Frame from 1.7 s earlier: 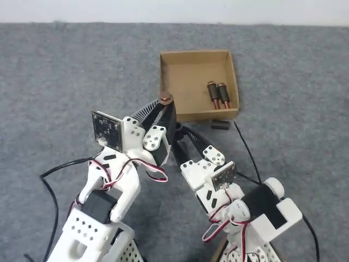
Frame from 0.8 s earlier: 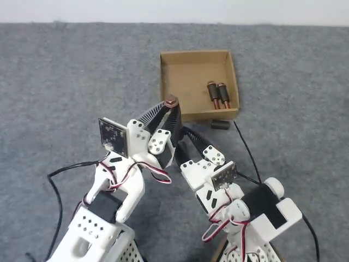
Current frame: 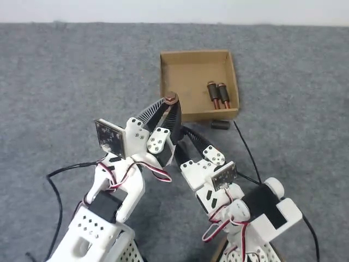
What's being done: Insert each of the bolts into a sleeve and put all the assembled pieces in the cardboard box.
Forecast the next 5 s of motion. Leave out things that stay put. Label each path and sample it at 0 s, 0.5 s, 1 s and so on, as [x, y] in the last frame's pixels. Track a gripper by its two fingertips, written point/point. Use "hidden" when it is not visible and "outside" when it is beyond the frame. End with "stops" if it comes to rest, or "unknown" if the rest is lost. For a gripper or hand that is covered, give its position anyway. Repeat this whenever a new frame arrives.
copper bolt: [171, 104] [172, 105] [173, 107] [173, 115] [173, 119] [173, 121] [172, 123] [172, 123] [178, 130] stops
left gripper: [166, 99]/[178, 101] [168, 100]/[178, 102] [169, 103]/[179, 105] [169, 111]/[180, 113] [168, 115]/[179, 117] [167, 118]/[178, 120] [167, 120]/[178, 122] [167, 120]/[178, 122] [170, 125]/[186, 129] [169, 126]/[186, 129] [168, 116]/[187, 120]

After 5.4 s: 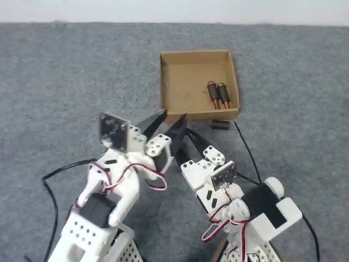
copper bolt: hidden [178, 130] [178, 130] [181, 127] [193, 105] [194, 73] [197, 64] [199, 77] hidden hidden [203, 96]
black sleeve: hidden [178, 133] [178, 133] [181, 129] [193, 108] [193, 75] [197, 64] [199, 76] hidden hidden hidden
left gripper: [166, 110]/[186, 114] [120, 117]/[141, 117] [87, 128]/[107, 122] [95, 147]/[112, 142] [96, 149]/[111, 145] [96, 149]/[104, 148] [97, 150]/[101, 149] stops
right gripper: [173, 134]/[184, 129] [173, 134]/[184, 129] [173, 134]/[184, 129] [176, 130]/[187, 125] [188, 107]/[200, 105] [188, 74]/[200, 72] [191, 66]/[203, 64] [194, 79]/[205, 76] [196, 90]/[207, 87] [197, 93]/[209, 90] [198, 95]/[211, 92]

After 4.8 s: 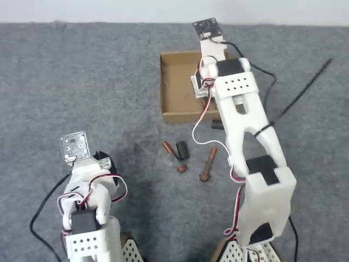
black sleeve: [220, 125] [220, 125] hidden hidden hidden [220, 125] [220, 125] [220, 125] [215, 126] [209, 128] hidden
right gripper: [197, 92]/[210, 89] [198, 99]/[212, 96] [203, 143]/[216, 138] [209, 153]/[222, 148] [216, 151]/[228, 145] [225, 137]/[235, 129] [225, 131]/[233, 121] [224, 130]/[231, 120] [219, 132]/[225, 122] [211, 141]/[217, 132] [206, 147]/[213, 138]

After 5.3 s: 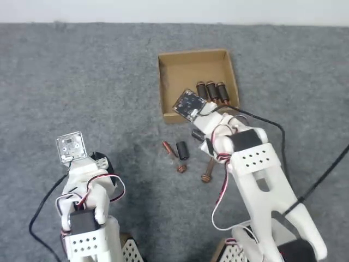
left gripper: [93, 152]/[98, 152] [93, 152]/[98, 152] [94, 152]/[98, 152] [93, 152]/[98, 152] [93, 152]/[98, 152] [93, 152]/[98, 152] [93, 152]/[98, 152] [93, 152]/[98, 152] [93, 152]/[98, 152] [100, 151]/[105, 150] [117, 142]/[124, 142]
right gripper: [202, 142]/[209, 134] [197, 138]/[203, 129] [200, 138]/[205, 129] [204, 140]/[209, 130] [204, 137]/[209, 128] [207, 136]/[212, 126] [222, 131]/[228, 122] [238, 141]/[245, 132] [251, 160]/[260, 153] [258, 169]/[269, 166] [264, 170]/[275, 168]

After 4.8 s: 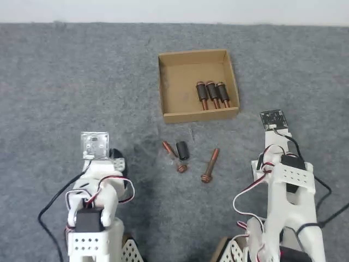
left gripper: [110, 149]/[115, 148] [128, 132]/[137, 132] [127, 127]/[136, 127] [152, 139]/[162, 141] [182, 155]/[195, 159] [201, 166]/[215, 170] [200, 165]/[212, 169] [197, 164]/[208, 167] [198, 162]/[206, 164] [193, 160]/[200, 161] [184, 153]/[191, 155]

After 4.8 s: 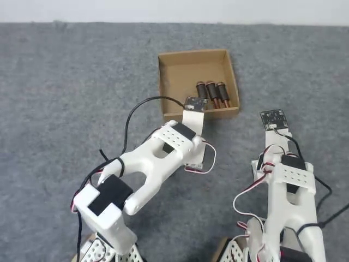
copper bolt: hidden [182, 149] [182, 149] [182, 149] [183, 150] [189, 154] hidden hidden [202, 172] stops
left gripper: [187, 156]/[194, 157] [180, 150]/[187, 151] [179, 148]/[190, 152] [178, 144]/[190, 148] [182, 144]/[193, 149] [189, 151]/[196, 158] [199, 163]/[203, 171] [198, 162]/[202, 170] [192, 157]/[199, 165] [189, 163]/[198, 171] [185, 170]/[195, 178]
right gripper: [264, 170]/[275, 168] [264, 170]/[275, 168] [264, 170]/[275, 168] [264, 170]/[275, 168] [264, 170]/[275, 168] [264, 170]/[275, 168] [265, 170]/[276, 168] [268, 170]/[279, 169] [275, 170]/[286, 171] [281, 170]/[292, 171] [279, 169]/[290, 170]

